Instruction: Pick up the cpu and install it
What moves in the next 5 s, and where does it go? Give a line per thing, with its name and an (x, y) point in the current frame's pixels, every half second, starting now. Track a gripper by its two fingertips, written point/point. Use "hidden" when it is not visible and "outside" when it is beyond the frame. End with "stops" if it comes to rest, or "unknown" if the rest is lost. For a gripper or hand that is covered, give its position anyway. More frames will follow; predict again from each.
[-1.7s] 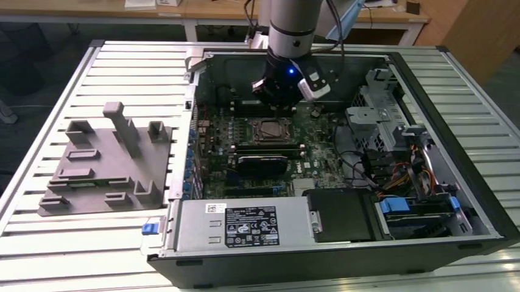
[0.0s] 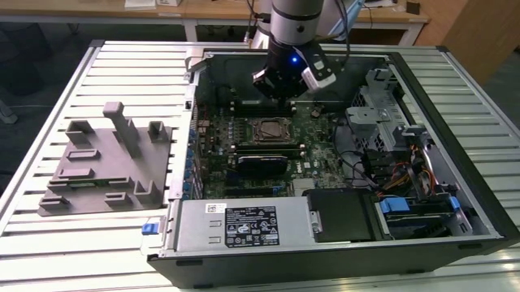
gripper: (279, 117)/(279, 117) (280, 118)/(279, 118) (280, 118)/(279, 118) (280, 118)/(280, 118) (280, 121)/(280, 121) (281, 124)/(281, 124) (282, 128)/(281, 128) (279, 129)/(279, 129) (279, 132)/(279, 132) (278, 134)/(278, 134) (278, 137)/(277, 137)

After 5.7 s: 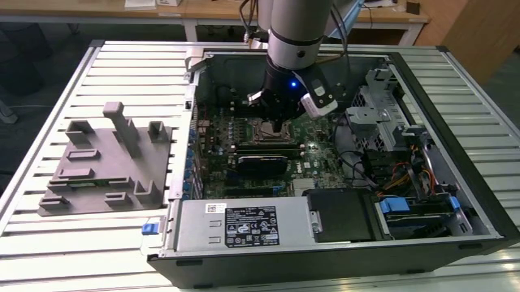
gripper: (277, 139)/(276, 139) (275, 140)/(274, 140) (272, 141)/(272, 142) (271, 143)/(271, 143) (269, 144)/(269, 144) (269, 145)/(269, 145) (269, 145)/(268, 145) (268, 146)/(267, 146) (266, 147)/(265, 147) stops

